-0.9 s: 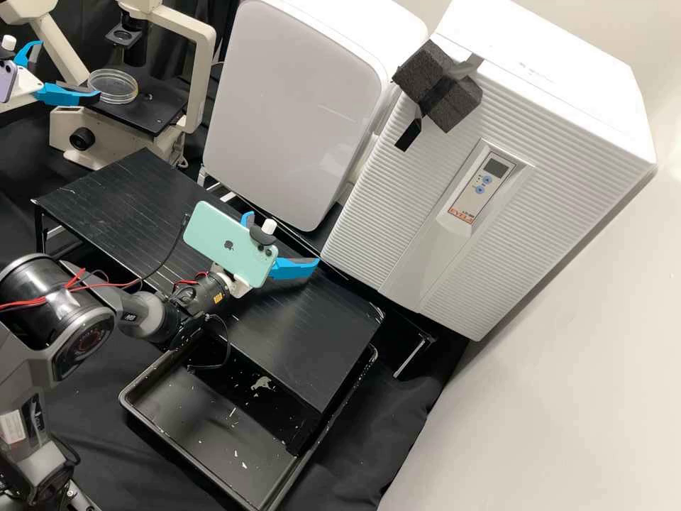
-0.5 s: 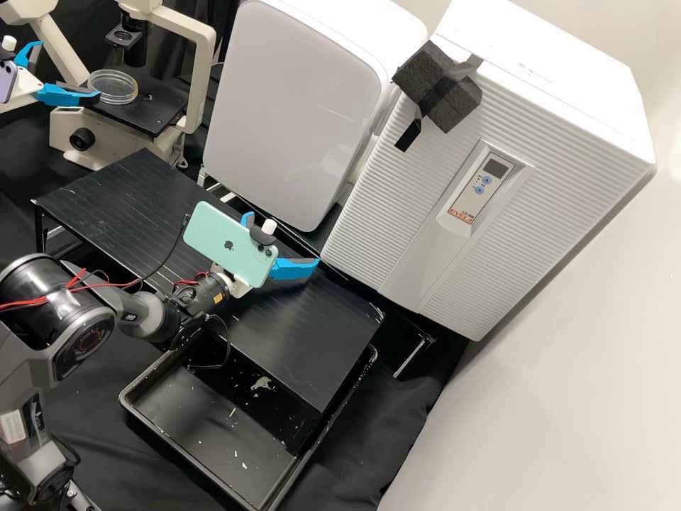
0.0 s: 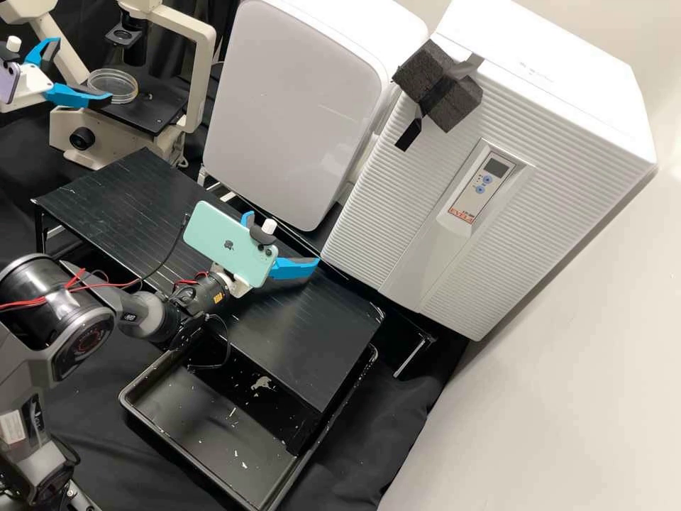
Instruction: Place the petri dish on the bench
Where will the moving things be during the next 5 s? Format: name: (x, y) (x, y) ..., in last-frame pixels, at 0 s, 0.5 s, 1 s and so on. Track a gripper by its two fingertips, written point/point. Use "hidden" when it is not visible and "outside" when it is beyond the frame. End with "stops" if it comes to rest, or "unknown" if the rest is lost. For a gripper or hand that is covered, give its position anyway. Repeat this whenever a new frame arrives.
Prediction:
clear petri dish: (113, 86) (113, 86) (113, 86) (113, 86) (113, 86) (113, 86) (113, 86) (114, 86) (114, 85) (111, 87) (104, 96)
left gripper: (61, 38)/(113, 96) (59, 27)/(111, 83) (75, 45)/(120, 95) (86, 48)/(130, 98) (97, 58)/(139, 106) (96, 60)/(137, 106) (95, 60)/(136, 105) (98, 62)/(135, 100) (101, 65)/(132, 96) (98, 67)/(128, 97) (91, 73)/(118, 107)

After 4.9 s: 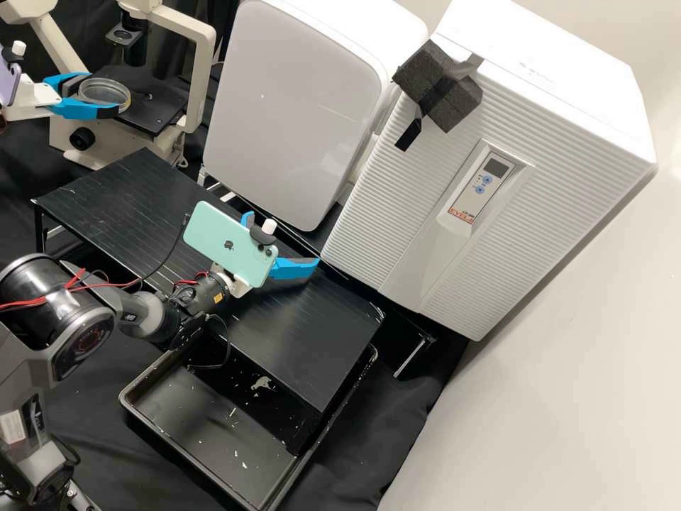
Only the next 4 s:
clear petri dish: (104, 96) (101, 99) (132, 158) (158, 196) (183, 234) (190, 246) (191, 252) stops
left gripper: (90, 73)/(119, 105) (92, 73)/(112, 113) (132, 128)/(132, 175) (162, 165)/(155, 214) (192, 202)/(177, 254) (198, 214)/(184, 265) (198, 219)/(187, 269) (177, 189)/(173, 250) (151, 150)/(155, 226)

